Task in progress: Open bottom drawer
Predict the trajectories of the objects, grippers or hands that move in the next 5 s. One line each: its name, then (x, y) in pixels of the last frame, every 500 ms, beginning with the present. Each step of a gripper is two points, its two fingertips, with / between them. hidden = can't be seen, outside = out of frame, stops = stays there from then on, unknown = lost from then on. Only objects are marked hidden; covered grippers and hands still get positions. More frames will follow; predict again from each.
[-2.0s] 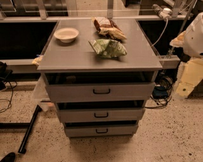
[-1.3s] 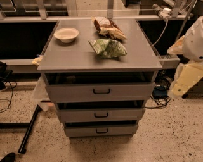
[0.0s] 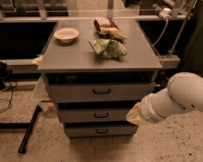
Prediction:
robot gripper with yellow fingers: (127, 117)/(127, 119) (126, 119)/(126, 121) (122, 124)/(122, 127) (119, 129)/(119, 131) (119, 130)/(119, 133) (122, 134)/(122, 137) (125, 137)/(126, 140) (125, 138)/(126, 141) (125, 140)/(125, 143) (124, 142)/(124, 145) (123, 142)/(123, 145)

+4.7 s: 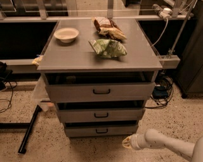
robot gripper with yellow fingers: (122, 142)/(123, 145) (123, 142)/(123, 144) (123, 142)/(124, 144) (124, 142)/(124, 144) (124, 135)/(125, 149) (124, 128)/(126, 154) (124, 126)/(126, 154) (123, 124)/(125, 151) (123, 122)/(124, 148) (122, 121)/(123, 146) (122, 121)/(122, 145)

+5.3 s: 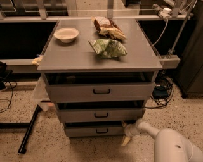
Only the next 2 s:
gray drawer with black handle: (101, 130) (101, 131) (101, 132) (101, 134) (101, 136)
robot gripper with yellow fingers: (122, 121)/(122, 146) (121, 122)/(123, 147) (121, 123)/(124, 149) (123, 126)/(126, 153) (125, 129)/(128, 157)

